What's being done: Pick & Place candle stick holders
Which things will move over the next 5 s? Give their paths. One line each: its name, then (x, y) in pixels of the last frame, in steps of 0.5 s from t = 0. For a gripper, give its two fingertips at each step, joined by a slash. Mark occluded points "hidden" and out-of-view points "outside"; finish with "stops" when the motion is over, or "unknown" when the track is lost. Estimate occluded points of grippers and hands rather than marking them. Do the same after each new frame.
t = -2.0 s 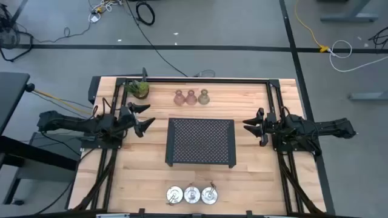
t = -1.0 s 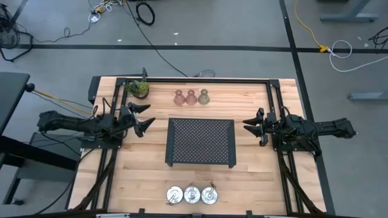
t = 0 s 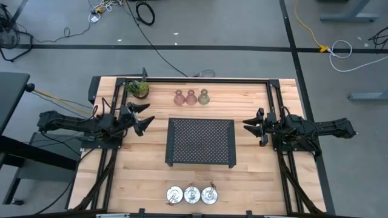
robot's right gripper: (242, 126)/(242, 122) (246, 116)/(246, 112) (260, 100)/(259, 97) (236, 97)/(239, 95) (211, 98)/(219, 94) (201, 100)/(209, 95) (203, 95)/(212, 90) (202, 96)/(210, 91) (203, 94)/(209, 90) (201, 96)/(206, 92) (202, 94)/(205, 92)

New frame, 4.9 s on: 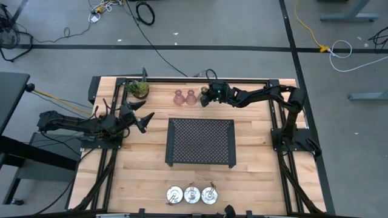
green glass candlestick holder: (204, 95) (208, 92) (213, 90) (223, 113) (219, 127) stops
robot's right gripper: (202, 93)/(205, 92) (206, 91)/(209, 89) (213, 88)/(215, 85) (223, 112)/(225, 108) (218, 126)/(220, 122) (218, 124)/(221, 120) (218, 123)/(221, 120) (216, 124)/(219, 121) (216, 124)/(219, 121) (215, 126)/(222, 117) (215, 124)/(222, 115)

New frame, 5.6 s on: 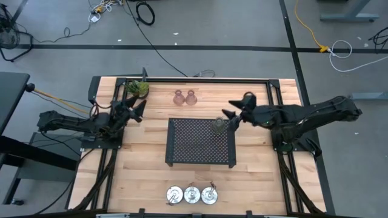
robot's left gripper: (139, 95)/(146, 100) (146, 90)/(155, 95) (165, 83)/(175, 89) (170, 84)/(181, 91) (170, 88)/(181, 96) (170, 90)/(180, 97) (174, 90)/(184, 98) (178, 96)/(180, 98) (179, 99)/(180, 100) (177, 97)/(182, 101) (177, 91)/(185, 96)

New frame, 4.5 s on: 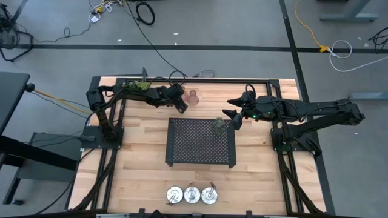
pink glass candlestick holder: (182, 95) (182, 96) (182, 96) (181, 96) (179, 95) (178, 94) (180, 102) (182, 110) (198, 124) (202, 125) (204, 126)
robot's left gripper: (177, 97)/(182, 101) (177, 91)/(185, 96) (179, 90)/(186, 95) (180, 88)/(185, 92) (182, 89)/(185, 91) (179, 90)/(182, 93) (174, 88)/(177, 92) (185, 104)/(187, 109) (200, 118)/(202, 122) (204, 118)/(206, 122) (205, 119)/(207, 124)
robot's right gripper: (222, 110)/(227, 101) (222, 110)/(227, 101) (222, 110)/(227, 101) (222, 109)/(227, 101) (222, 109)/(227, 101) (222, 107)/(228, 99) (223, 103)/(229, 95) stops

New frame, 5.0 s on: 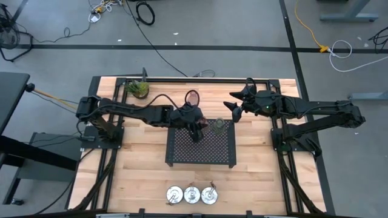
robot's left gripper: (205, 119)/(207, 124) (206, 120)/(208, 124) (206, 119)/(209, 125) (208, 118)/(211, 124) (209, 116)/(212, 123) (205, 102)/(209, 109) (183, 88)/(187, 94) (188, 93)/(192, 98) (191, 94)/(194, 99) (192, 93)/(196, 98) (194, 91)/(198, 96)

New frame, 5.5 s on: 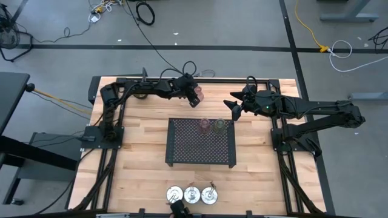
robot's left gripper: (193, 90)/(197, 95) (196, 88)/(200, 93) (197, 87)/(201, 92) (197, 86)/(201, 91) (190, 82)/(194, 87) stops
robot's right gripper: (223, 100)/(230, 93) (223, 100)/(230, 93) (223, 100)/(230, 94) (224, 90)/(231, 86) (210, 90)/(217, 87) (202, 89)/(208, 86) (202, 90)/(209, 87) (203, 88)/(208, 86) (200, 88)/(205, 87) (201, 88)/(206, 87) (199, 89)/(203, 89)

